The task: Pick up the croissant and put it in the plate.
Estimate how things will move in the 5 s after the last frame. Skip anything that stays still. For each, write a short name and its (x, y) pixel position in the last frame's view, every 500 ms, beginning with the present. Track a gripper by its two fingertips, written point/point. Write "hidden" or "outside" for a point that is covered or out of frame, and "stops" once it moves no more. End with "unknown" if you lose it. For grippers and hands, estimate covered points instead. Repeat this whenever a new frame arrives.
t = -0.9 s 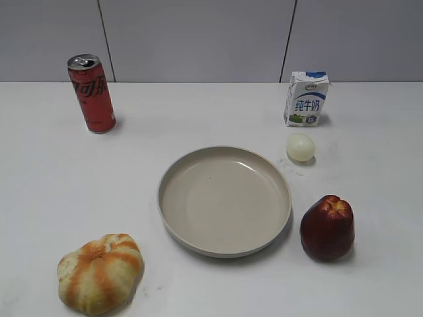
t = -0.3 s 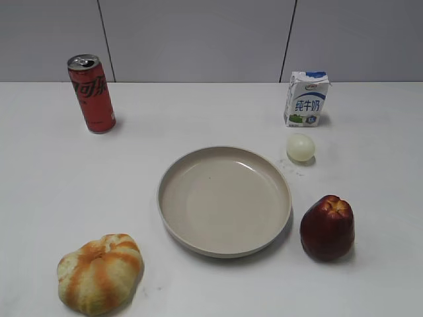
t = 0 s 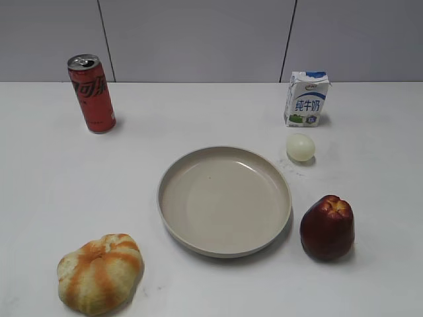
orange-striped croissant: (100, 273) (100, 273) (100, 273) (100, 273) (99, 272) (105, 247) (142, 166) (205, 150) (221, 190) (218, 196) (218, 196)
robot's left gripper: outside outside (20, 217)/(39, 262) (81, 265)/(95, 311) (90, 277)/(104, 316) (99, 268)/(103, 282) (136, 152)/(141, 164) (210, 163)/(215, 174) (213, 177)/(226, 209) (192, 138)/(210, 168) (49, 36)/(87, 48)

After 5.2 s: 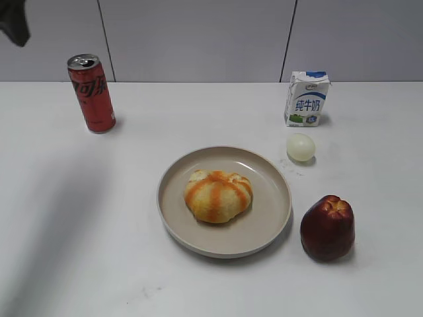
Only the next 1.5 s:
robot's left gripper: outside/(23, 41) outside outside unknown

